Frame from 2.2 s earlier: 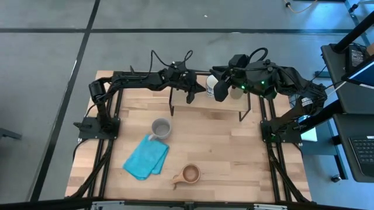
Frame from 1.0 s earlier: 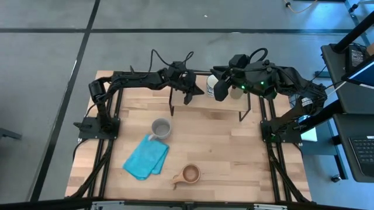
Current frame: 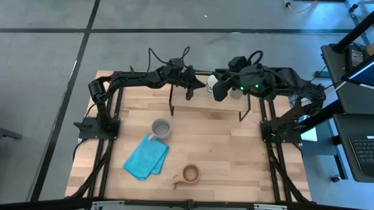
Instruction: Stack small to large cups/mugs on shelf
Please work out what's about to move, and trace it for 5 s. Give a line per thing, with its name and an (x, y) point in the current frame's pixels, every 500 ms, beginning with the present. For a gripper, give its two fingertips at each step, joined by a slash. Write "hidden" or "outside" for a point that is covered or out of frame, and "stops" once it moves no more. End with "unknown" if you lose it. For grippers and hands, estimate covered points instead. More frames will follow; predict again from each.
robot's left gripper: (206, 86)/(206, 86) (207, 87)/(207, 87) (207, 91)/(207, 91) (194, 90)/(194, 90) (170, 98)/(170, 98) (159, 109)/(159, 109) (153, 110)/(153, 110) (153, 111)/(154, 112) (153, 112)/(154, 115) (156, 118)/(157, 120) (156, 118)/(158, 121)
robot's right gripper: (213, 73)/(215, 71) (213, 73)/(215, 71) (213, 73)/(215, 71) (213, 74)/(215, 72) (211, 76)/(214, 74) (210, 79)/(213, 77) (210, 80)/(213, 78) (210, 80)/(213, 78) (211, 81)/(213, 79) (211, 83)/(213, 80) (209, 87)/(211, 84)

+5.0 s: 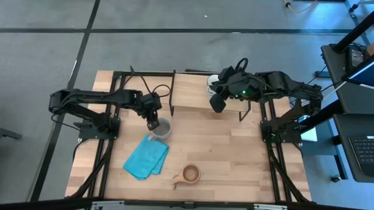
robot's left gripper: (156, 118)/(158, 121) (157, 119)/(158, 121) (157, 122)/(158, 123) (153, 122)/(153, 122) (149, 118)/(149, 119) (149, 119)/(151, 120) (149, 112)/(151, 113) (154, 113)/(155, 115) (153, 117)/(154, 119) stops

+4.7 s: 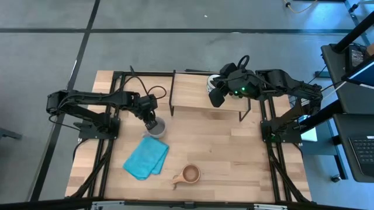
light gray mug: (155, 128) (153, 127) (150, 124) stops
robot's left gripper: (153, 119)/(153, 119) (149, 119)/(149, 119) (142, 116)/(142, 116) (140, 118)/(141, 118) (139, 120)/(141, 121) (138, 113)/(140, 114) (138, 112)/(140, 113) (140, 113)/(141, 115) (143, 114)/(144, 115) (145, 115)/(146, 116) (145, 117)/(146, 118)

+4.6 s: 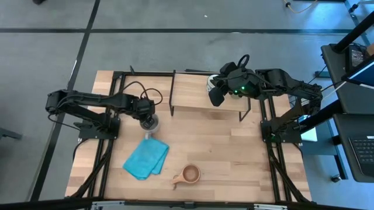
light gray mug: (149, 123) (150, 124) (151, 125) (153, 115) (156, 105) (159, 96) (173, 92) (188, 88) (194, 87) stops
robot's left gripper: (145, 115)/(146, 116) (145, 117)/(146, 118) (146, 117)/(146, 118) (145, 115)/(146, 115) (147, 108)/(147, 108) (154, 87)/(154, 87) (173, 77)/(173, 78) (185, 80)/(185, 80) (187, 79)/(187, 80) (188, 78)/(190, 80) (186, 75)/(188, 77)

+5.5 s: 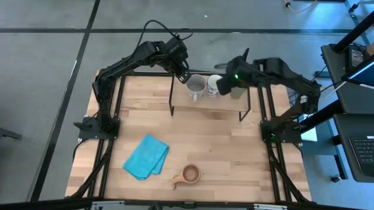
robot's right gripper: (226, 79)/(229, 78) (220, 81)/(222, 79) (219, 78)/(220, 75) (224, 75)/(226, 73) (221, 77)/(223, 75) (221, 77)/(222, 75) (220, 79)/(221, 77) (219, 80)/(220, 78) (220, 81)/(222, 79) stops

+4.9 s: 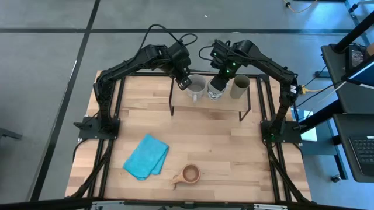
white patterned mug: (216, 89) (216, 89) (215, 89) (213, 89) (211, 95) (208, 105) (206, 116) (204, 126) (201, 135) (198, 138) (197, 137)
robot's left gripper: (185, 78)/(186, 79) (185, 78)/(186, 79) (185, 78)/(186, 79) (185, 78)/(187, 80) (186, 80)/(187, 82) (186, 80)/(187, 82) (177, 81)/(178, 84) (172, 83)/(173, 85) (166, 97)/(166, 100) (167, 111)/(168, 114) (169, 120)/(170, 122)
robot's right gripper: (220, 82)/(220, 81) (220, 82)/(220, 81) (219, 84)/(220, 83) (217, 81)/(217, 81) (216, 83)/(216, 83) (212, 93)/(213, 92) (210, 108)/(210, 107) (209, 119)/(210, 118) (204, 130)/(205, 130) (201, 134)/(202, 133) (202, 134)/(203, 133)

